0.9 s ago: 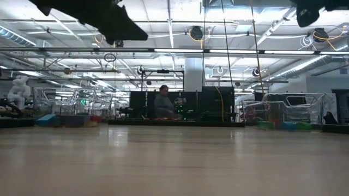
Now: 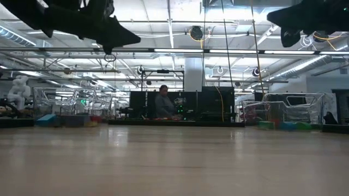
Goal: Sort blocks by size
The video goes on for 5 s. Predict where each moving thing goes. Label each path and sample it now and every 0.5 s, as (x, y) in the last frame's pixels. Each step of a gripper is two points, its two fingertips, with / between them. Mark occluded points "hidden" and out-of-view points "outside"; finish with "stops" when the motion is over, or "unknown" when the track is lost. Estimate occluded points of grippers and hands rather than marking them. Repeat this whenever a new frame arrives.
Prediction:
robot's left gripper: (142, 40)/(142, 40) (111, 38)/(111, 38) (107, 36)/(107, 36) (96, 44)/(96, 43) (93, 54)/(93, 54) (92, 51)/(92, 51) (89, 49)/(89, 49) (90, 50)/(89, 50) (91, 52)/(91, 52) (90, 52)/(90, 52) (86, 49)/(85, 49)
robot's right gripper: (267, 16)/(267, 16) (265, 23)/(265, 23) (263, 35)/(263, 35) (268, 42)/(268, 42) (268, 52)/(268, 52) (268, 55)/(268, 55) (270, 44)/(270, 44) (271, 51)/(271, 51) (270, 58)/(270, 58) stops

